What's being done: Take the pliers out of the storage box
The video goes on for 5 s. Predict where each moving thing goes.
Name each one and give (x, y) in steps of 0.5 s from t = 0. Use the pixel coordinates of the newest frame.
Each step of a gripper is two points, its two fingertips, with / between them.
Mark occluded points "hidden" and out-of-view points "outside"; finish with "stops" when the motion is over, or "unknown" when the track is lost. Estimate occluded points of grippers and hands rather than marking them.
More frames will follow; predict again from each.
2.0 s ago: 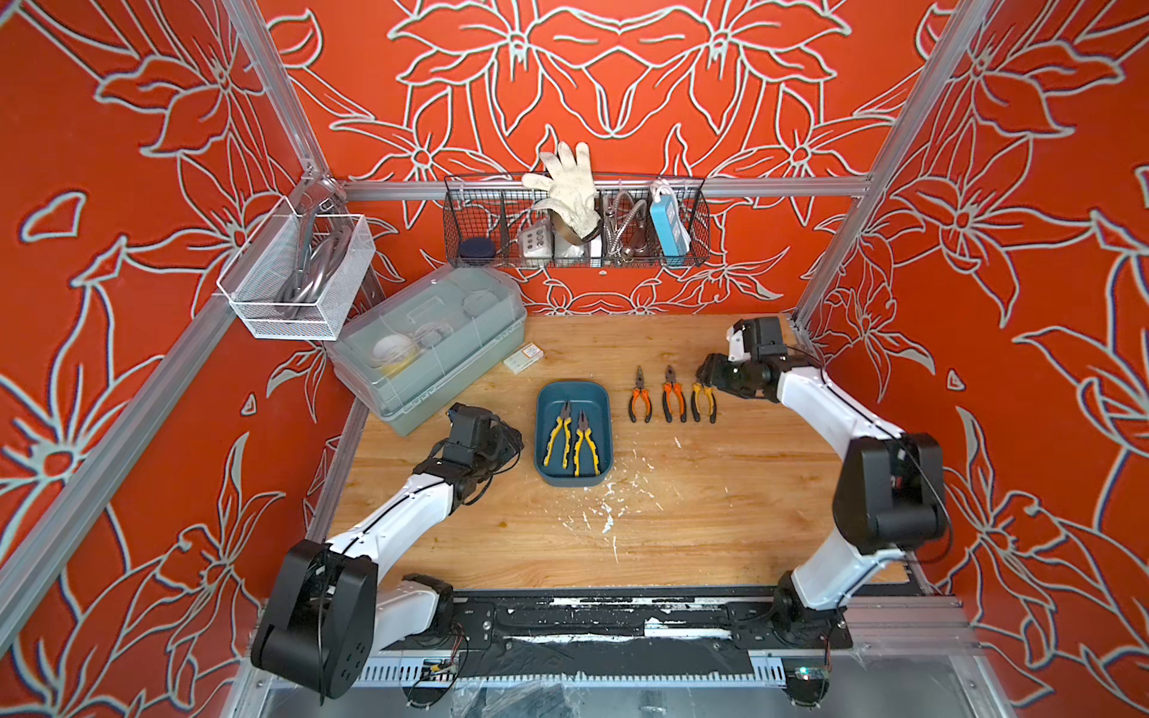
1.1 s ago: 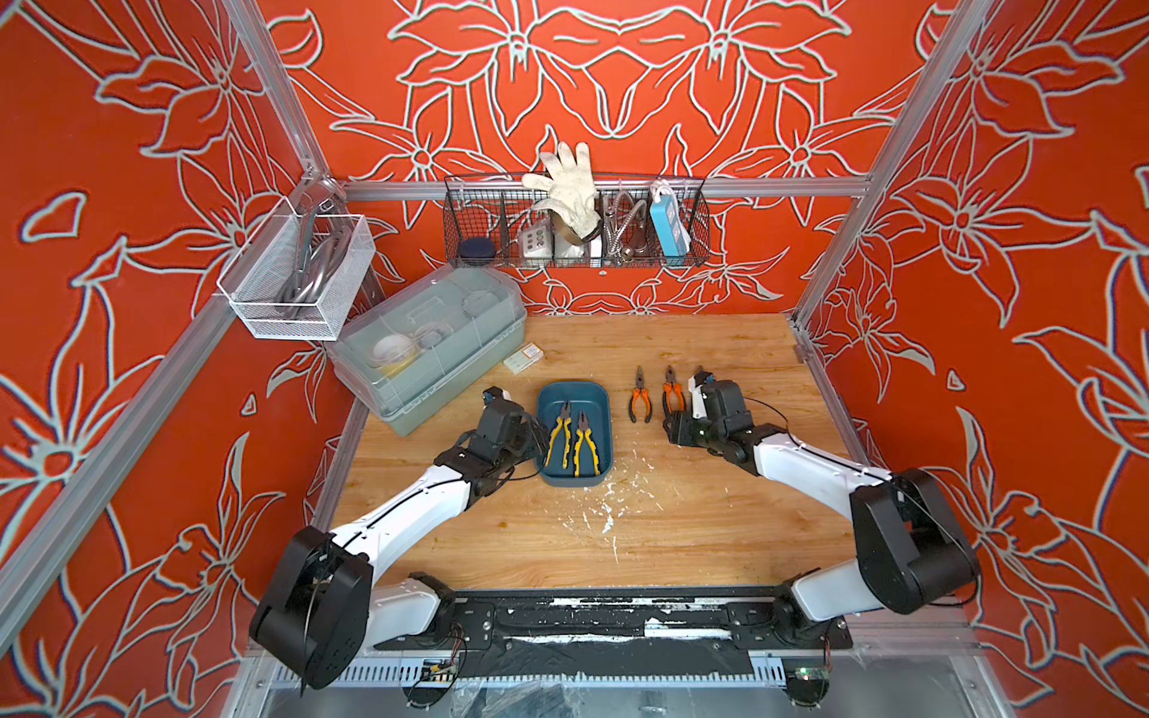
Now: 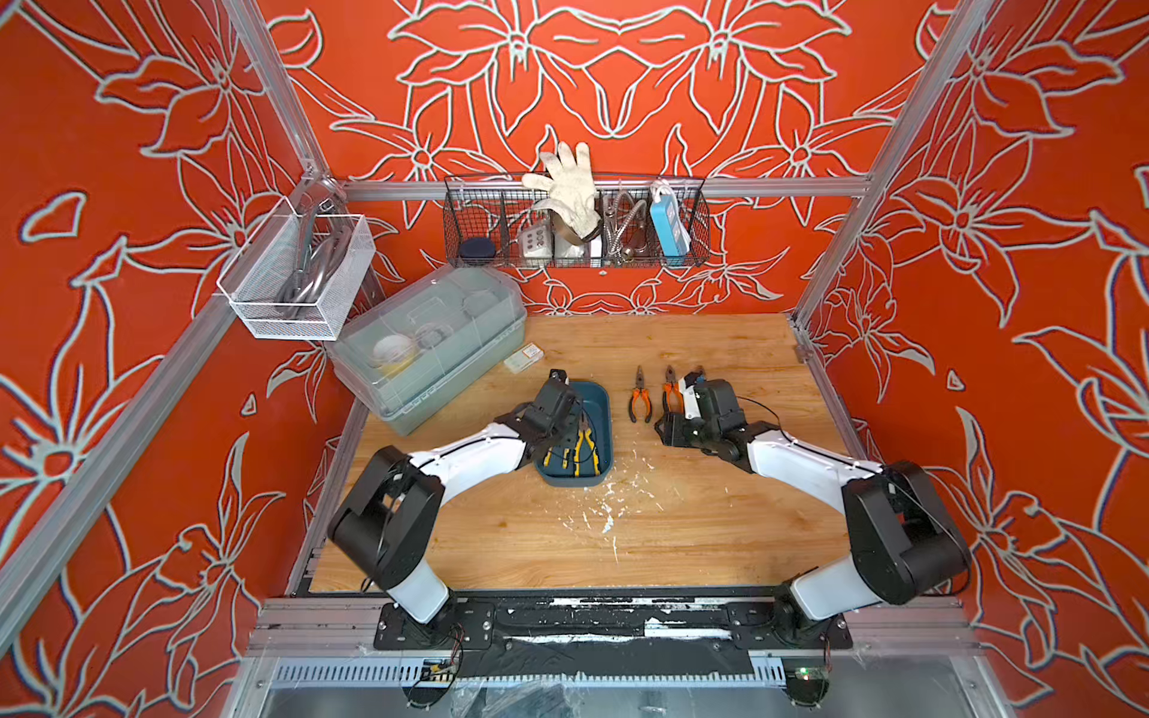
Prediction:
yellow and black combination pliers: (560, 436) (560, 436) (560, 438) (562, 438) (562, 432) (569, 434) (581, 442) (585, 443) (589, 449) stops
robot's left gripper: (553, 422)/(575, 425) (550, 422)/(570, 427) (548, 440)/(564, 445) (554, 441)/(558, 442) (553, 428)/(558, 429) (558, 445)/(563, 444) (578, 453)/(583, 453) stops
robot's right gripper: (656, 426)/(677, 428) (656, 425)/(678, 426) (655, 425)/(677, 426) (655, 424)/(677, 425) (656, 417)/(678, 418) (662, 418)/(684, 420) (633, 418)/(649, 420) (598, 435)/(613, 432) (583, 444)/(598, 442) (583, 443)/(590, 442) (581, 439)/(585, 439)

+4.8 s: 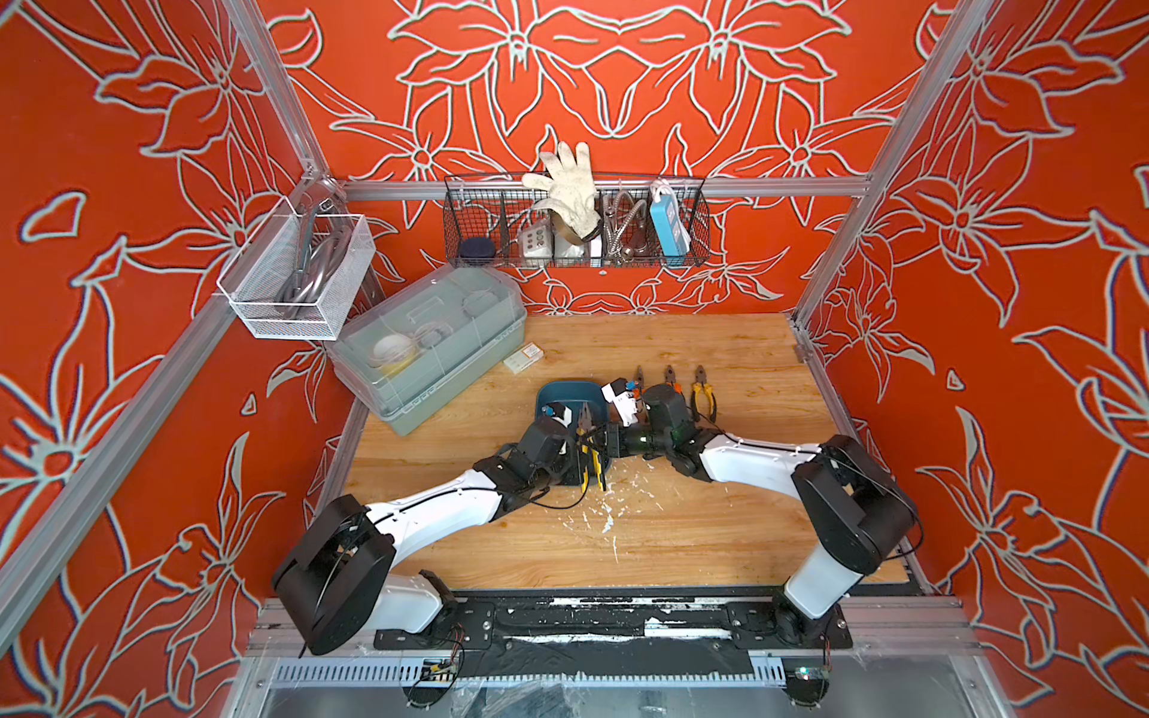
yellow and black combination pliers: (591, 452) (589, 452) (603, 452) (702, 418) (742, 395) (732, 390) stops
robot's left gripper: (583, 460)/(588, 460) (560, 449)/(583, 447) (535, 444)/(561, 436) (547, 450)/(572, 444) stops
robot's right gripper: (582, 440)/(587, 440) (580, 442)/(585, 441) (595, 441)/(600, 440) (717, 380)/(725, 381) (753, 393)/(761, 395) (729, 377)/(735, 379) (728, 378)/(734, 380) (724, 380)/(731, 382) (716, 380)/(729, 386) (723, 382)/(744, 390) (720, 382)/(739, 389)

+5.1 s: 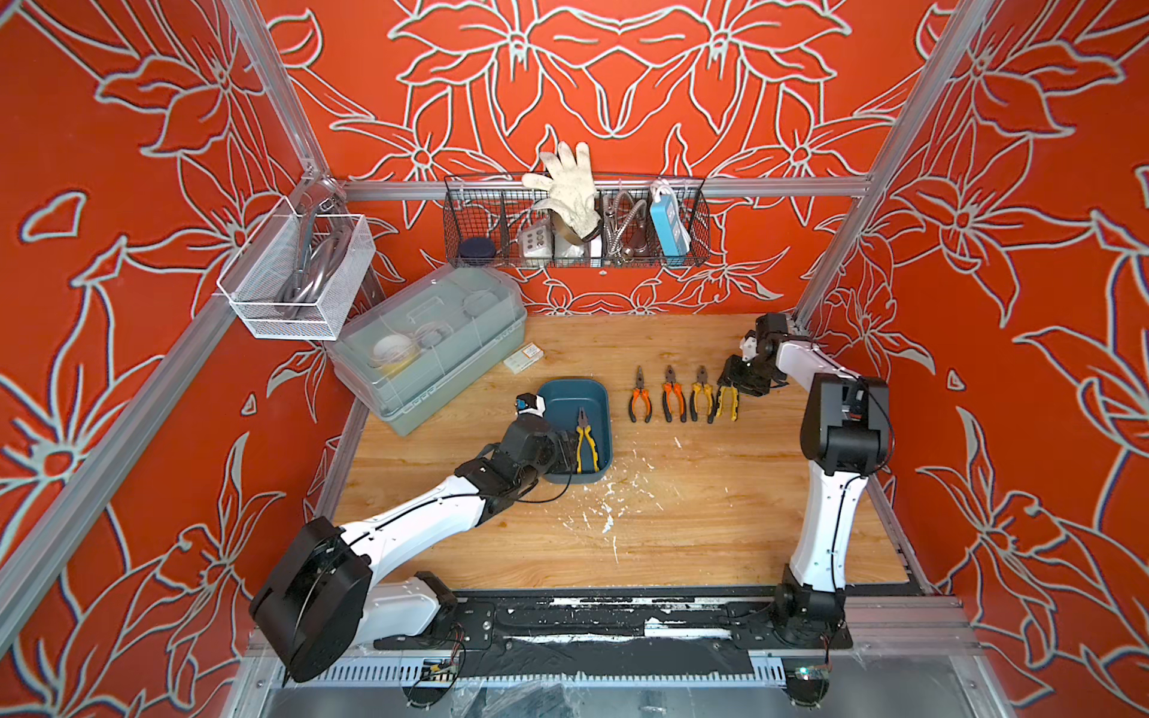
robot's left gripper: (553, 444)/(577, 439) (553, 444)/(577, 439) (551, 446)/(576, 441) (561, 444)/(586, 440) (568, 451)/(588, 449) (572, 458)/(587, 456) (581, 456)/(586, 456) (571, 462)/(576, 461) (561, 459)/(566, 459) (550, 454)/(555, 453) (553, 457)/(557, 456)
robot's right gripper: (718, 382)/(736, 389) (714, 383)/(731, 389) (703, 376)/(724, 380) (671, 426)/(692, 428) (666, 417)/(686, 419) (664, 418)/(684, 421) (665, 416)/(685, 419) (662, 419)/(682, 422) (657, 421)/(676, 424) (628, 425)/(645, 425) (589, 435)/(604, 432)

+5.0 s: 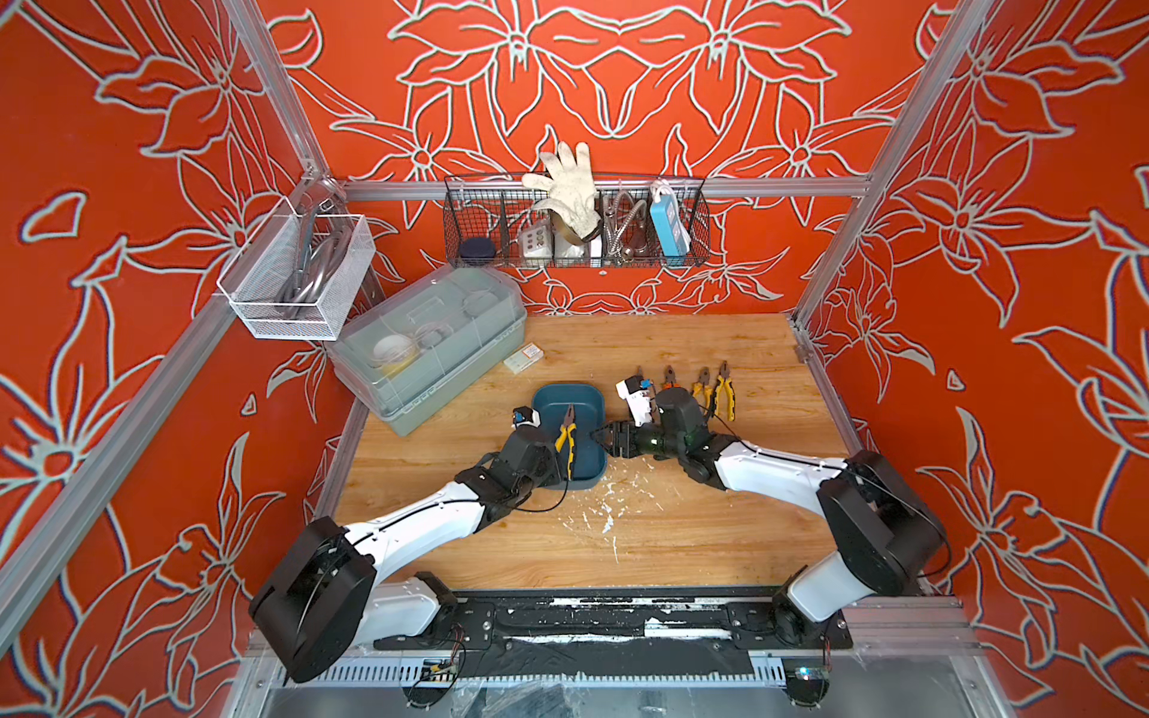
yellow and black long-nose pliers: (567, 440) (567, 440) (564, 438) (570, 435) (599, 429) (664, 459) (636, 463) stops
robot's left gripper: (553, 457)/(557, 456) (554, 456)/(559, 455) (554, 453)/(558, 452) (540, 450)/(564, 444) (519, 442)/(550, 432) (525, 447)/(555, 438) (532, 446)/(562, 437) stops
robot's right gripper: (589, 435)/(604, 432) (559, 433)/(573, 437) (555, 434)/(562, 437) (555, 436)/(558, 438) (587, 427)/(591, 428) (659, 453)/(666, 453) (626, 458)/(631, 460) (623, 458)/(627, 461) (626, 452)/(636, 459) (638, 451)/(651, 456) (647, 434)/(685, 434)

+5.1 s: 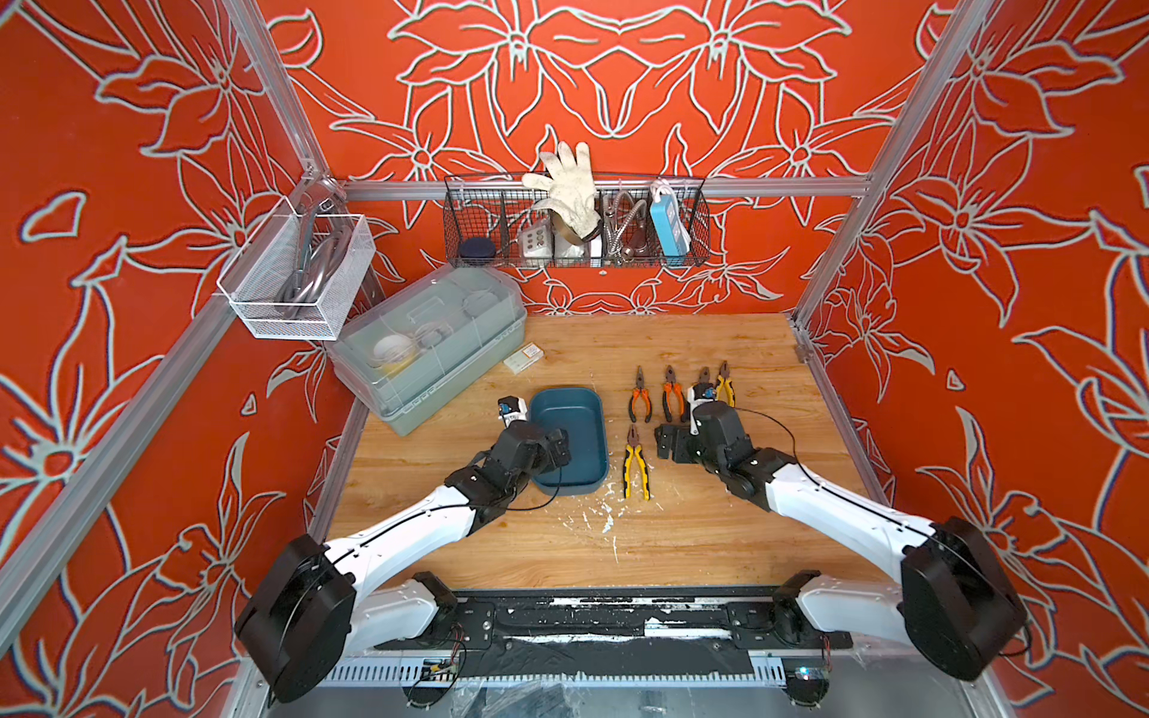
robot's left gripper: (524, 444)/(565, 434) (514, 438)/(556, 431) (515, 436)/(557, 428) (517, 436)/(560, 428) (522, 438)/(564, 431) (505, 427)/(550, 427) (451, 436)/(497, 438) (445, 428)/(490, 426) (444, 416)/(488, 414) (455, 415)/(496, 419) (436, 442)/(479, 437)
robot's right gripper: (657, 431)/(698, 432) (700, 408)/(749, 411) (732, 399)/(784, 401) (739, 427)/(786, 426) stops

